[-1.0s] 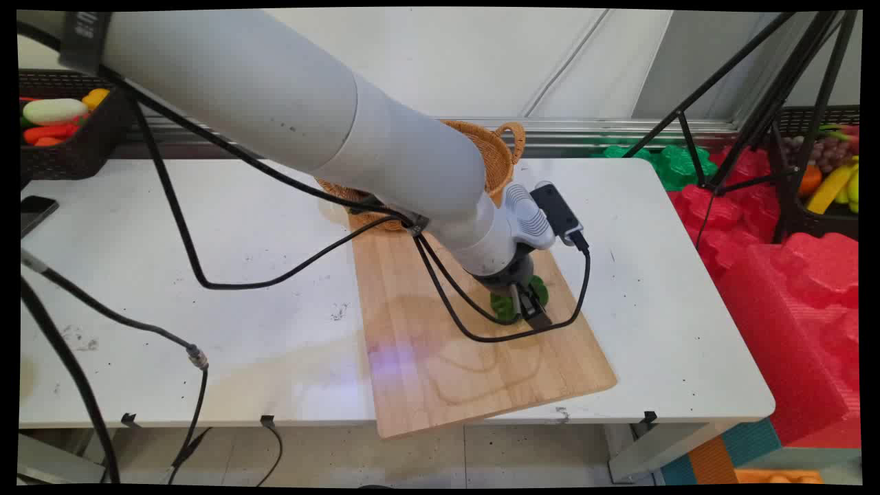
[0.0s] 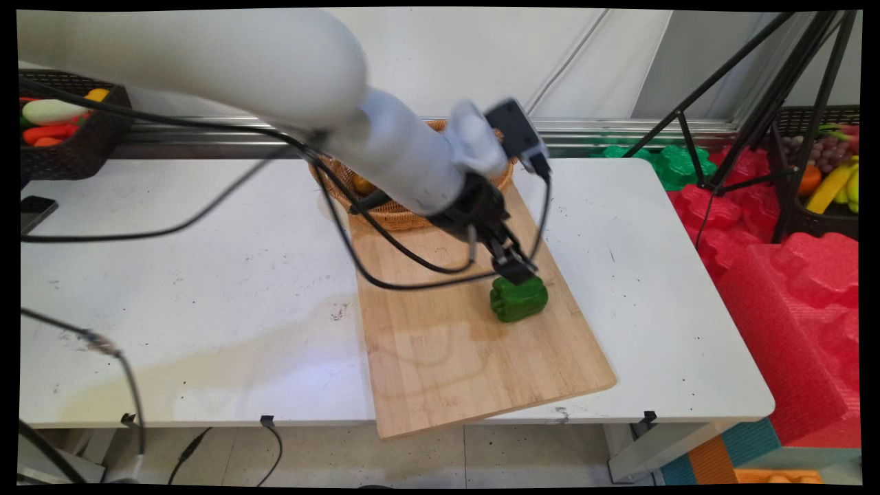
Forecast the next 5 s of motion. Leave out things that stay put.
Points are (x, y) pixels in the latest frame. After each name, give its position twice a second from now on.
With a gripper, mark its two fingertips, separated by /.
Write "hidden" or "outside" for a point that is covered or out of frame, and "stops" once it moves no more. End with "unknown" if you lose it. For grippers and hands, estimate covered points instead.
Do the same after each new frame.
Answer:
dark green cucumber: (408, 177) (408, 177) (408, 177) (408, 177) (408, 177) (408, 177) (408, 177) (413, 179) (415, 168) (423, 149) (434, 165)
black robot gripper: (524, 282)/(532, 272) (483, 233)/(491, 224) (441, 184)/(451, 176) (409, 140)/(420, 133) (401, 147)/(411, 140) (407, 171)/(403, 155) (417, 191)/(404, 168) (417, 190)/(409, 172) (421, 179)/(413, 161) (430, 164)/(422, 144) (438, 183)/(431, 160)

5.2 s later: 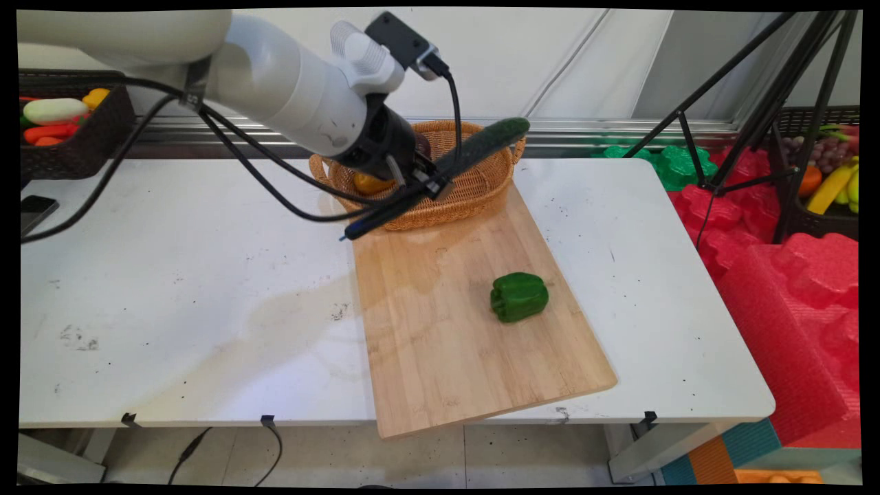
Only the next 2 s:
dark green cucumber: (439, 175) (444, 213) (459, 248) (465, 261) (470, 270)
black robot gripper: (441, 194)/(435, 169) (447, 234)/(441, 209) (461, 269)/(455, 245) (470, 286)/(459, 257) (477, 299)/(462, 266)

